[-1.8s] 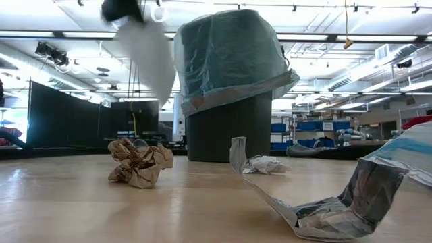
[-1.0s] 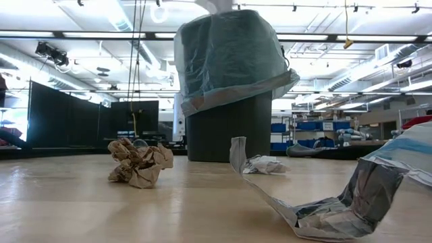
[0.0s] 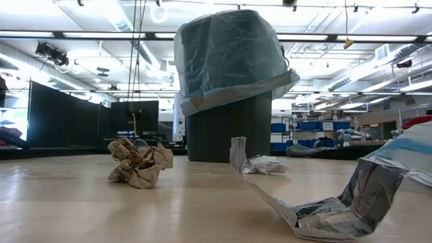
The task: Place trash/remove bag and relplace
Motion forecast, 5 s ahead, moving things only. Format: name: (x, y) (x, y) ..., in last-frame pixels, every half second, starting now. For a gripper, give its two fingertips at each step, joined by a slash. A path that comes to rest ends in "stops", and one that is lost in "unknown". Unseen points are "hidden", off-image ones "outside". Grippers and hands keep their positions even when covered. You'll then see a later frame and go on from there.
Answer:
crumpled white paper: (265, 165) (265, 165) (265, 165) (265, 165) (254, 164) (269, 152) hidden hidden hidden hidden hidden
robot's left gripper: outside outside outside (165, 19)/(165, 15) (127, 68)/(126, 66) (127, 80)/(125, 74) (157, 33)/(154, 25) (167, 26)/(168, 17) (149, 25)/(151, 13) (141, 73)/(140, 58) (138, 116)/(130, 96)
robot's right gripper: outside (267, 75)/(270, 83) (248, 100)/(260, 113) (256, 130)/(269, 141) (271, 186)/(281, 187) (263, 115)/(264, 115) outside outside outside outside outside

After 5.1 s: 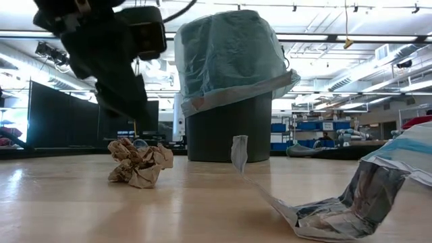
crumpled brown paper: (140, 164) (142, 167) (132, 165) (177, 48) hidden hidden hidden hidden hidden hidden hidden
robot's left gripper: (144, 124)/(136, 103) (146, 185)/(134, 168) (131, 174)/(131, 173) (176, 59)/(176, 59) outside (223, 16)/(223, 16) (216, 44)/(216, 44) (214, 32)/(220, 25) (193, 4)/outside outside outside
robot's right gripper: outside outside outside outside (281, 8)/(281, 18) (305, 68)/(303, 77) (342, 75)/(336, 85) (377, 60)/(354, 83) (409, 74)/(378, 92) outside/(393, 108) outside/(405, 199)

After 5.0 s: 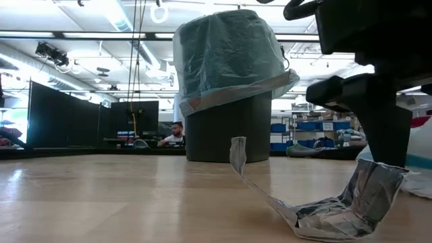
small white paper scrap: hidden (340, 161) (287, 59) hidden hidden hidden hidden hidden hidden hidden hidden
robot's left gripper: outside outside outside outside outside outside outside (202, 7)/outside (202, 83)/(188, 71) (222, 72)/(197, 57) (227, 140)/(169, 133)
robot's right gripper: outside/(405, 199) (342, 137)/(341, 137) outside outside outside outside outside outside outside outside outside

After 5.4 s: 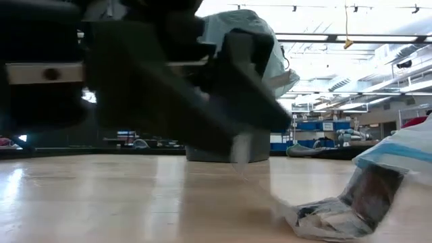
torn printed paper strip: (331, 205) (311, 196) (215, 155) (266, 145) (290, 153) (284, 152) (288, 171) (289, 181) stops
robot's left gripper: (278, 129)/(218, 150) (293, 116)/(238, 140) (230, 179)/(138, 217) outside (264, 232)/(264, 233) (257, 173)/(257, 173) (218, 145)/(217, 145) (166, 103)/(165, 103) (158, 47)/(157, 46) outside outside
robot's right gripper: outside outside outside outside outside outside outside outside/(245, 27) (272, 34)/(279, 71) (275, 87)/(282, 116) (262, 108)/(271, 136)

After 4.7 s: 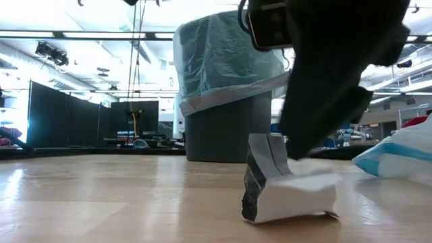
torn printed paper strip: (289, 184) (289, 182) (247, 153) hidden hidden hidden hidden hidden hidden hidden hidden
robot's left gripper: outside outside outside outside outside (192, 0)/outside outside (171, 19)/(170, 18) (183, 79)/(183, 79) (198, 92)/(197, 95) (196, 92)/(195, 98)
robot's right gripper: (276, 102)/(282, 130) (248, 113)/(258, 139) (256, 141)/(257, 144) (198, 5)/(198, 5) outside (248, 16)/(248, 17) (248, 8)/(256, 12) outside outside outside outside

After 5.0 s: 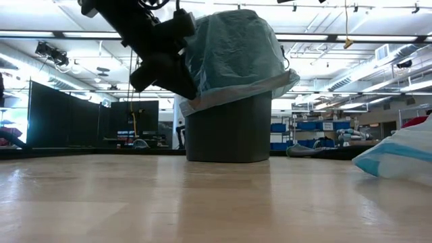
dark trash bin: (227, 86) (227, 86) (227, 86) (227, 86) (225, 85) (222, 82) (216, 79) (211, 76) (205, 74) (200, 72) (198, 73)
translucent blue bin liner: (229, 59) (229, 59) (230, 59) (230, 59) (229, 46) (226, 27) (222, 20) (219, 14) (218, 15) (217, 16) (216, 25)
robot's left gripper: (196, 92)/(195, 98) (193, 104)/(191, 108) (199, 106)/(198, 110) (197, 110)/(197, 111) (182, 55)/(182, 55) outside outside outside outside outside outside
robot's right gripper: outside outside outside outside outside (283, 5)/(287, 9) (288, 3)/(292, 7) outside (226, 9)/(226, 9) (222, 17)/(222, 17) outside

